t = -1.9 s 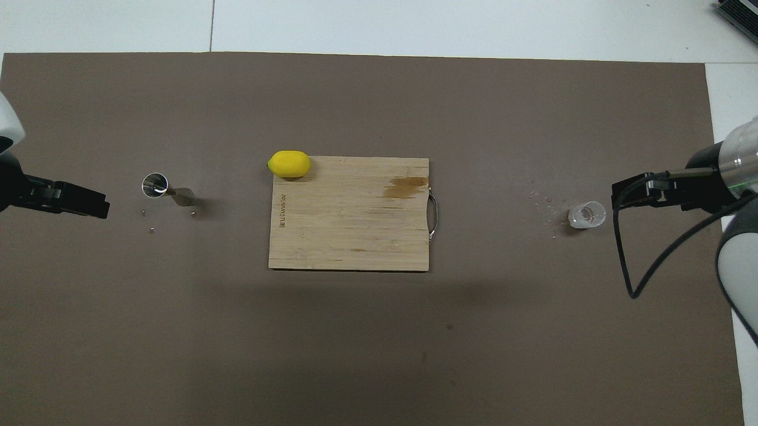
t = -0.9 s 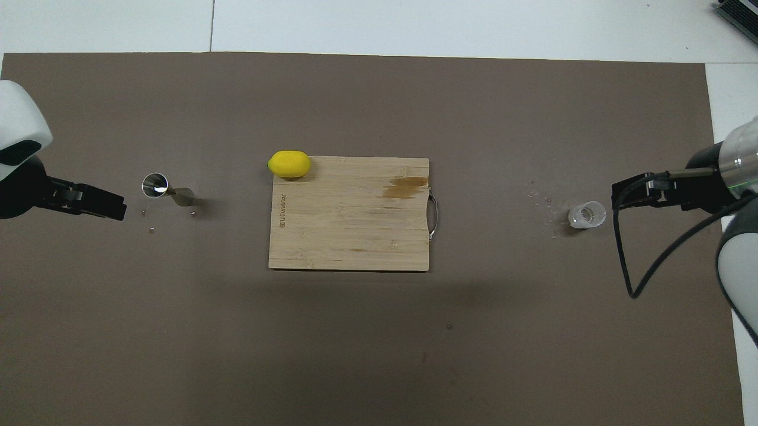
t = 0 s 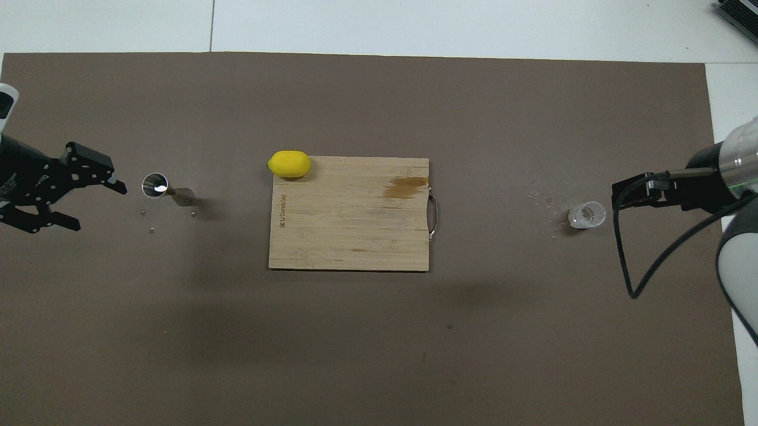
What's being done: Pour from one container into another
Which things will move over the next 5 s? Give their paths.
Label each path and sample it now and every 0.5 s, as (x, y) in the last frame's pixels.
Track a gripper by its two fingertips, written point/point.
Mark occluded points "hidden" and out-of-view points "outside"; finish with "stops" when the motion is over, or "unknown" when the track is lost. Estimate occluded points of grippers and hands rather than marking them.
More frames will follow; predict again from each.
steel jigger: (167, 191) (167, 191) (167, 191) (167, 191) (167, 191) (167, 191) (167, 191) (168, 191) (169, 191) (203, 184) (265, 178)
robot's left gripper: (121, 190)/(77, 223) (121, 167)/(105, 217) (115, 157)/(124, 206) (116, 161)/(135, 202) (130, 170)/(148, 209) (143, 169)/(162, 207) (148, 172)/(166, 207) (156, 177)/(167, 198) (157, 176)/(167, 196) (182, 162)/(190, 185) (264, 160)/(271, 184)

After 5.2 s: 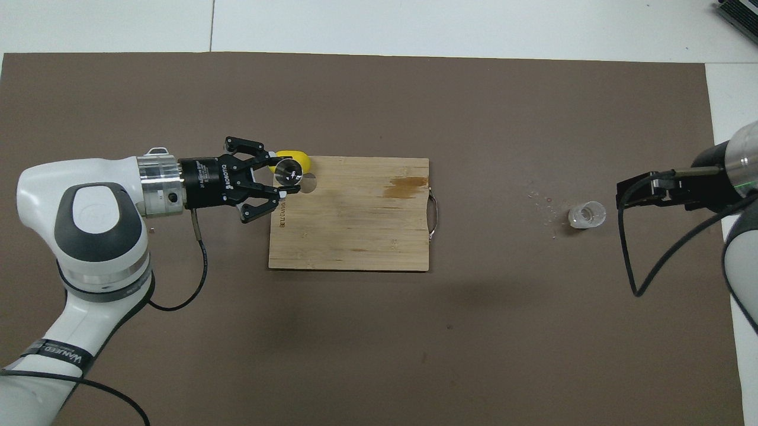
steel jigger: (294, 176) (362, 184) (391, 183) (402, 186) (409, 192) stops
small clear plastic cup: (586, 215) (586, 215) (586, 215) (586, 215) (586, 215) (586, 215) (586, 215) (586, 215) (586, 215) (585, 215) (568, 200)
robot's left gripper: (298, 159)/(305, 184) (362, 166)/(374, 189) (386, 169)/(399, 190) (399, 169)/(412, 189) (406, 179)/(419, 198) (398, 172)/(421, 205) (400, 159)/(427, 199) (371, 131)/(399, 173) (336, 126)/(348, 178) (283, 118)/(274, 174) (201, 91)/(181, 147)
robot's right gripper: (687, 203)/(622, 202) (674, 216)/(614, 197) (653, 215)/(612, 171) (630, 205)/(612, 159) (613, 220)/(605, 177) (613, 231)/(609, 190) (602, 234)/(599, 194) (595, 236)/(590, 196) (586, 235)/(581, 200) (580, 230)/(577, 209) (564, 214)/(563, 192)

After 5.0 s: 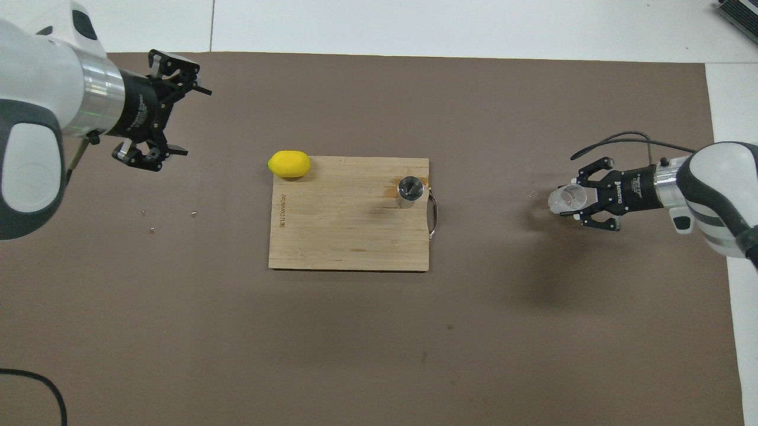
small clear plastic cup: (567, 199) (526, 182) (500, 173) (455, 172) (443, 173) hidden hidden hidden hidden hidden hidden
robot's left gripper: (196, 89)/(176, 145) (150, 99)/(108, 140) (110, 144)/(52, 153) (118, 181)/(53, 180) (103, 193)/(35, 192) (107, 216)/(40, 215) (93, 218)/(26, 218) (86, 210)/(17, 211) (91, 212)/(22, 212) stops
robot's right gripper: (562, 213)/(560, 191) (524, 198)/(522, 174) (484, 189)/(482, 166) (462, 188)/(461, 165) (456, 185)/(453, 161) (446, 191)/(441, 167) (451, 188)/(443, 165) (450, 186)/(441, 164) (449, 184)/(438, 161) (451, 180)/(439, 158) (450, 178)/(436, 156)

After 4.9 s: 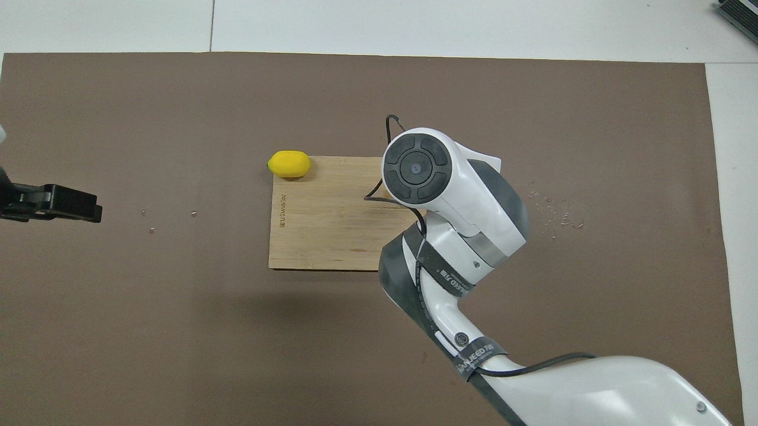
small clear plastic cup: hidden hidden hidden hidden hidden hidden hidden hidden (449, 164) (497, 183) (535, 197)
robot's right gripper: (449, 178)/(436, 157) (446, 176)/(431, 155) (448, 175)/(433, 154) (449, 175)/(434, 155) (446, 177)/(431, 157) (442, 179)/(427, 158) (441, 181)/(429, 159) (449, 177)/(438, 154) (467, 177)/(463, 153) (498, 195)/(494, 173) (530, 208)/(526, 186)

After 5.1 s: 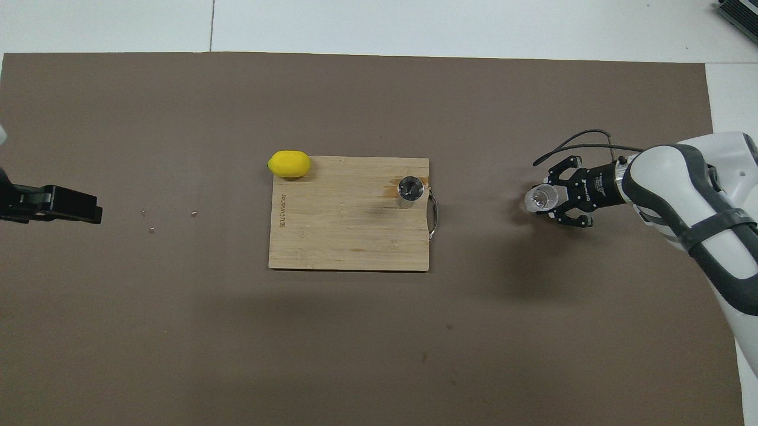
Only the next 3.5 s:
small clear plastic cup: (541, 199) (548, 208) (551, 216) stops
robot's right gripper: (536, 210)/(532, 189) (546, 222)/(543, 201) (554, 231)/(548, 191) (578, 246)/(558, 206) (576, 254)/(535, 234) (594, 234)/(547, 228) (650, 201)/(592, 195) (700, 195)/(634, 186)

